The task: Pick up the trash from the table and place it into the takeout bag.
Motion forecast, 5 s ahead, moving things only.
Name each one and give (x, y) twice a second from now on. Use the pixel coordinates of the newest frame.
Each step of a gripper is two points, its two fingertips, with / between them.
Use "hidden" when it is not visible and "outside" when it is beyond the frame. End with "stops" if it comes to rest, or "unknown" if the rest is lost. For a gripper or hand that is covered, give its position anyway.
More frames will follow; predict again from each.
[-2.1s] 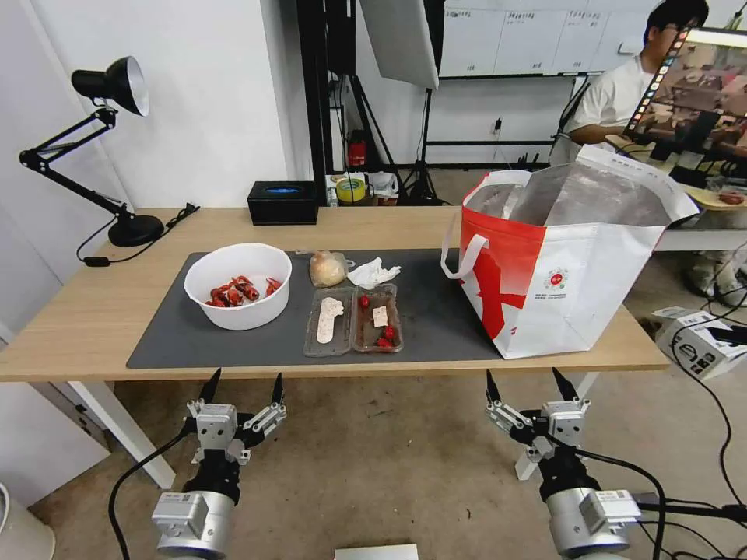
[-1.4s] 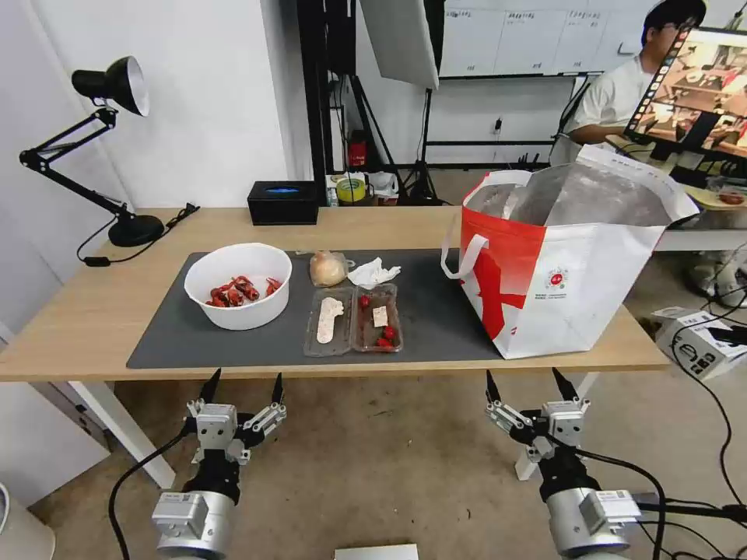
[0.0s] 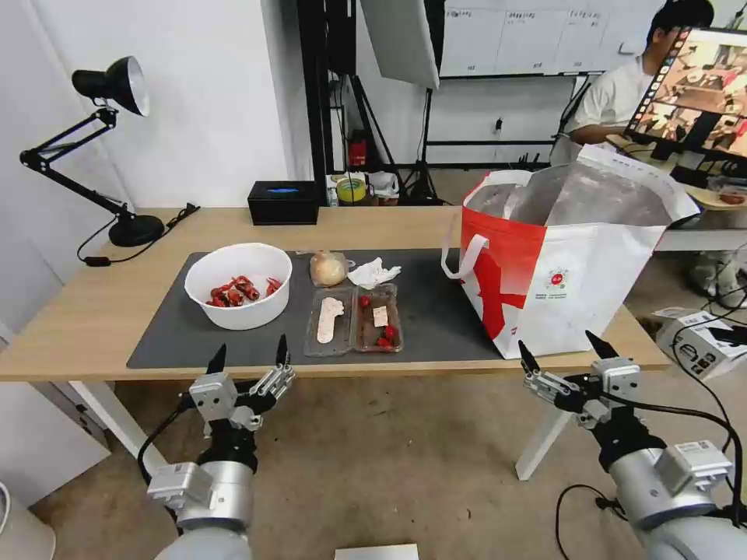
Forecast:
clear plastic clamshell box: (354, 320) (354, 320) (354, 320) (354, 320) (354, 320) (354, 320) (354, 320) (354, 319) (357, 315) (366, 312) (377, 312)
robot's left gripper: (225, 351)/(285, 338) (276, 359)/(307, 323) (321, 367)/(342, 325) (350, 361)/(372, 321) (348, 361)/(371, 322) (347, 361)/(369, 323) (343, 360)/(365, 322) (338, 356)/(360, 317) (332, 339)/(351, 299) (340, 323)/(357, 282) (370, 315)/(394, 279)
robot's right gripper: (588, 336)/(521, 345) (585, 342)/(519, 352) (586, 352)/(520, 360) (596, 358)/(528, 365) (597, 362)/(530, 367) (599, 365)/(531, 371) (601, 367)/(532, 371) (600, 368)/(532, 373) (596, 368)/(529, 373) (594, 367)/(528, 373) (602, 372)/(534, 376)

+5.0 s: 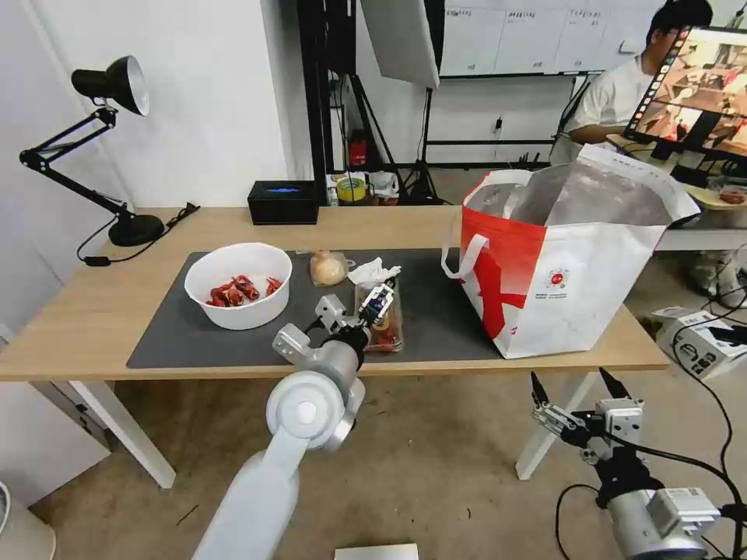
robot's left gripper: (370, 315)/(394, 279) (391, 290)/(420, 302) (385, 313)/(390, 316) (381, 321)/(381, 322) (376, 324)/(376, 324) (375, 324)/(376, 324) (378, 321)/(378, 321) (378, 317)/(379, 317) (381, 318)/(381, 318) (379, 315)/(380, 315) (359, 303)/(359, 303)
robot's right gripper: (602, 372)/(534, 376) (588, 362)/(528, 359) (554, 332)/(510, 324) (495, 310)/(471, 288) (439, 314)/(411, 293) (418, 308)/(388, 287) (407, 312)/(375, 294) (396, 313)/(364, 295) (390, 314)/(359, 297) (381, 313)/(368, 307) (384, 299)/(384, 299)

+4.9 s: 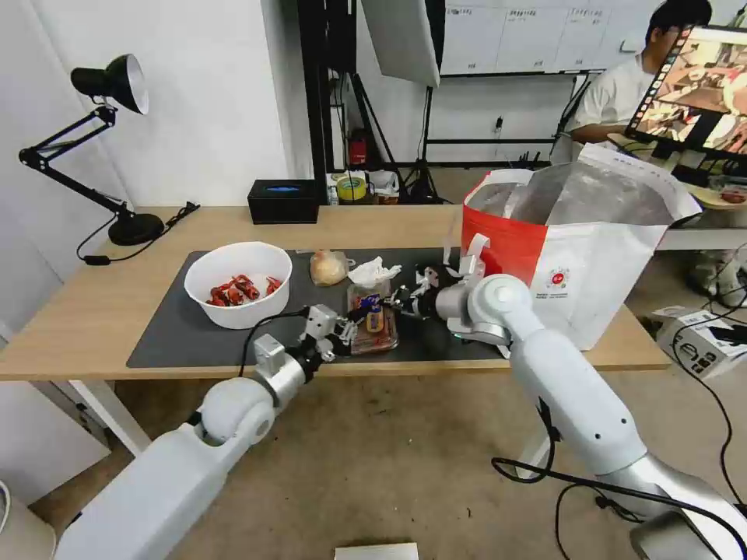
clear plastic clamshell box: (371, 315) (384, 287) (435, 200) (567, 146) (586, 170) hidden hidden hidden hidden hidden hidden
robot's left gripper: (369, 306)/(369, 306) (335, 318)/(340, 320) (301, 322)/(329, 332) (279, 328)/(326, 342) (285, 331)/(333, 345) (294, 339)/(342, 354) (295, 335)/(344, 352) (292, 333)/(341, 349) (281, 326)/(330, 341) (235, 330)/(285, 342) (224, 354)/(273, 365)
robot's right gripper: (381, 303)/(381, 303) (394, 264)/(394, 264) (455, 184)/(455, 184) (610, 127)/(610, 126) (609, 161)/(609, 161) (597, 177)/(597, 177) (600, 181)/(591, 170) (600, 186)/(575, 159) (565, 165)/(535, 140) (515, 237)/(470, 252) (510, 326)/(465, 341)

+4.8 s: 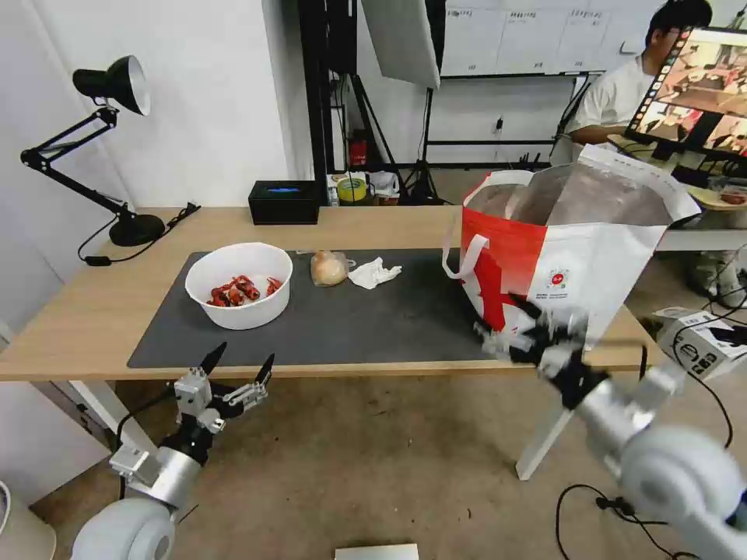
robot's left gripper: (224, 345)/(274, 356) (225, 370)/(273, 382) (226, 371)/(274, 383) (228, 368)/(275, 379) (233, 365)/(281, 377) (227, 367)/(275, 378) (229, 365)/(277, 376) (234, 364)/(281, 375) stops
robot's right gripper: (508, 291)/(465, 306) (507, 345)/(462, 360) (505, 349)/(461, 362) (486, 335)/(443, 347) (431, 284)/(390, 295) (410, 255)/(369, 260) (403, 265)/(364, 269) (396, 267)/(359, 270) (398, 269)/(360, 274) (392, 274)/(360, 277) (376, 274)/(365, 275)

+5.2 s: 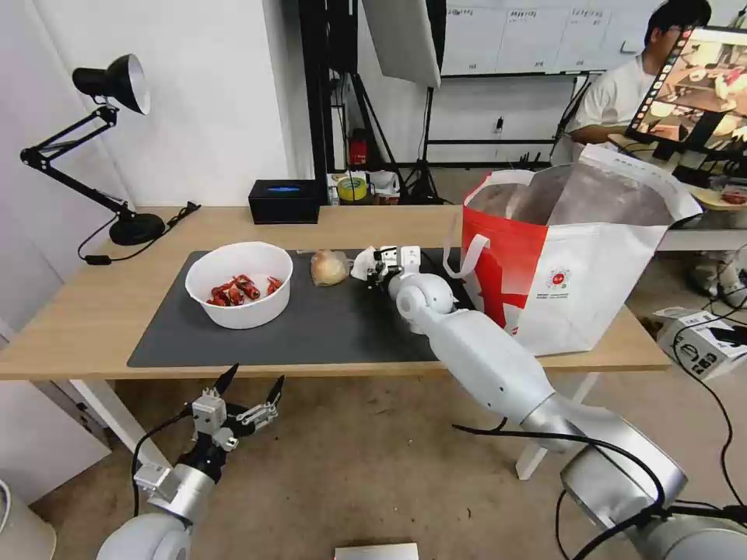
crumpled white tissue: (368, 264) (382, 242) (431, 212) (508, 170) (542, 168) hidden hidden hidden hidden hidden hidden
robot's left gripper: (236, 367)/(284, 378) (238, 366)/(286, 378) (243, 368)/(291, 381) (253, 370)/(302, 382) (246, 365)/(295, 378) (245, 365)/(293, 377) (245, 362)/(293, 374) (243, 361)/(292, 373) (231, 368)/(281, 379) (227, 374)/(277, 385) (225, 379)/(275, 391)
robot's right gripper: (373, 270)/(370, 271) (379, 252)/(379, 252) (443, 230)/(442, 230) (525, 177)/(525, 177) (548, 181)/(548, 181) (558, 186)/(537, 185) (568, 190)/(520, 187) (477, 208)/(436, 221) (449, 308)/(411, 331) (456, 373)/(412, 392) (464, 383)/(418, 399)

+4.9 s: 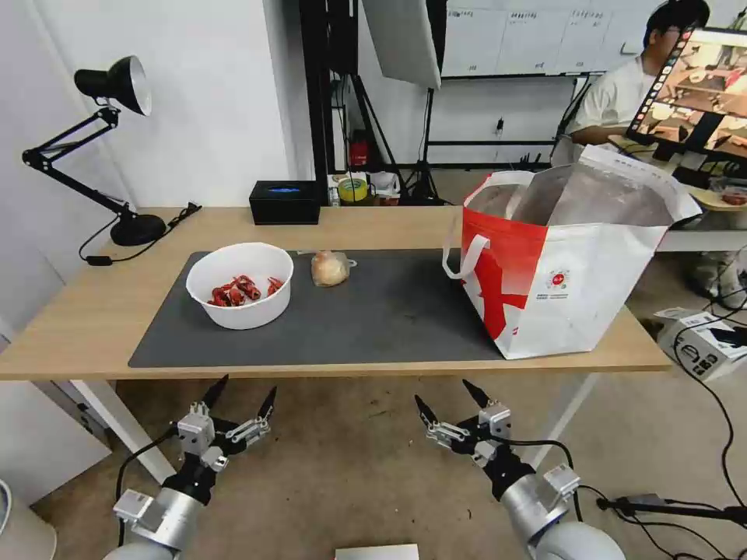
bun in plastic wrap: (329, 268) (329, 268) (329, 268) (329, 268) (329, 268) (328, 268) (329, 266) (333, 265) (351, 244) (419, 209) (517, 172)
robot's left gripper: (225, 379)/(275, 391) (226, 375)/(276, 387) (229, 371)/(278, 384) (228, 373)/(276, 385) (227, 373)/(275, 384) (223, 372)/(271, 382) (225, 371)/(273, 382) (225, 373)/(273, 384) (226, 369)/(274, 380) (237, 370)/(285, 383) (248, 367)/(296, 380)
robot's right gripper: (463, 383)/(417, 399) (461, 370)/(415, 384) (441, 292)/(399, 302) (389, 243)/(352, 249) (350, 242)/(314, 249) (341, 260)/(307, 270) (342, 265)/(313, 274) (341, 266)/(330, 269) (350, 248)/(347, 249) (416, 198)/(413, 199) (519, 171)/(515, 172)

